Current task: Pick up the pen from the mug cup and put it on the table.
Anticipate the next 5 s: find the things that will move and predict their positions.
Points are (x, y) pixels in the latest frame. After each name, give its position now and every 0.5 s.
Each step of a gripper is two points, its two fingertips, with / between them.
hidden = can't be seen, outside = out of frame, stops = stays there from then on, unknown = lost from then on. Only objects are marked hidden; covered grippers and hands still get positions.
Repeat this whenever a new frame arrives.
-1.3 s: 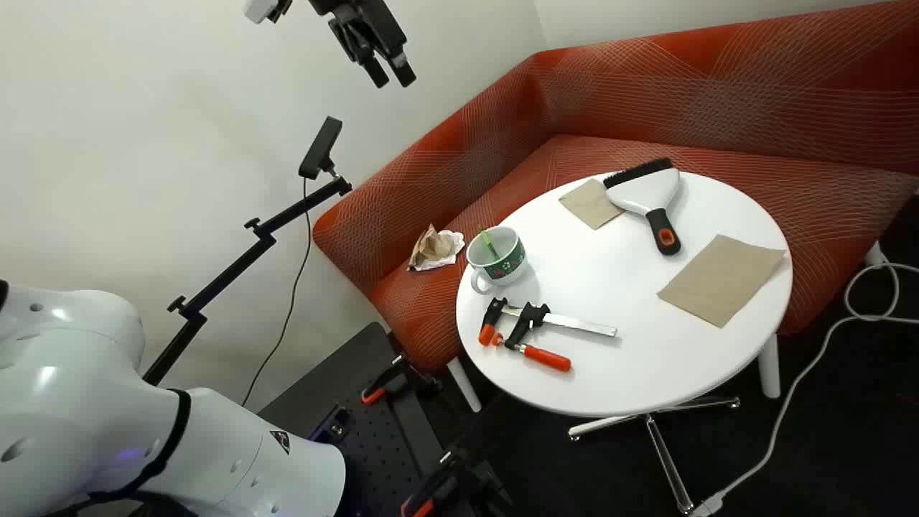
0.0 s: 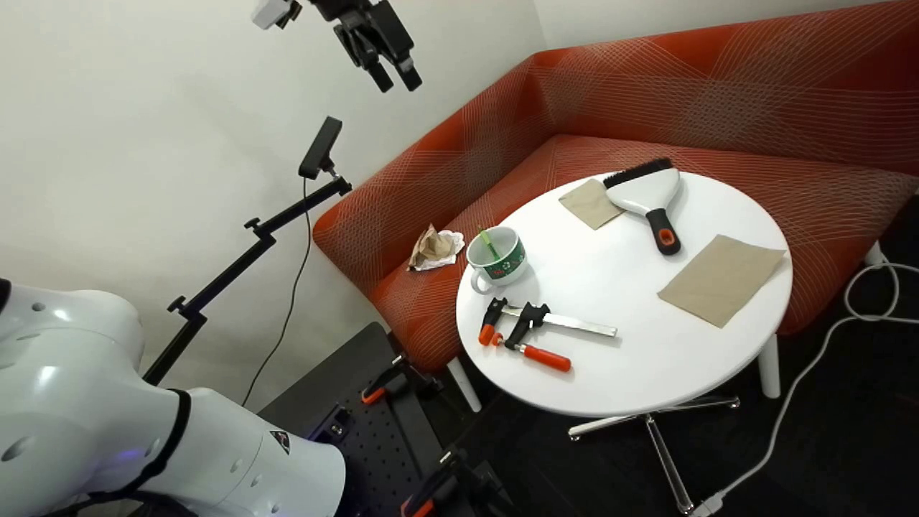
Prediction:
gripper: (417, 85)/(390, 88) (459, 115)/(422, 120) (466, 145)/(423, 150) (466, 145)/(423, 150) (482, 161)/(437, 169) (504, 195)/(462, 209) (512, 208)/(471, 223) (510, 207)/(471, 225) (507, 219)/(475, 236) (505, 235)/(480, 248) (509, 249)/(489, 261)

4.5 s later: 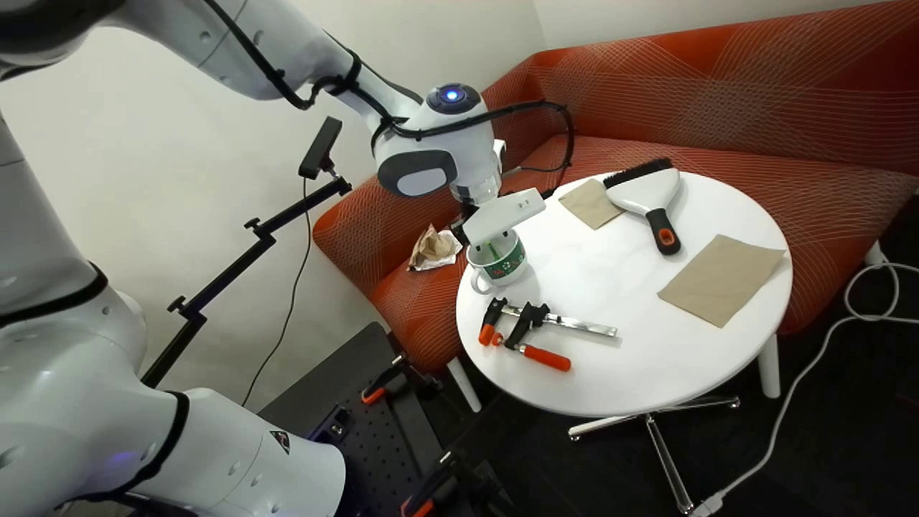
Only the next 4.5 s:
green pen: (494, 251) (494, 251) (496, 252) (499, 253) (500, 223) (510, 193) (558, 199) (576, 224) (592, 246) (589, 247)
gripper: (504, 234)/(480, 247) (509, 249)/(488, 261) (506, 245)/(496, 252) (501, 246)/(498, 249) (487, 224)/(483, 227) (505, 181)/(502, 185) (563, 190)/(559, 194) (580, 218)/(575, 221) (589, 223)/(574, 232) (605, 212)/(569, 233)

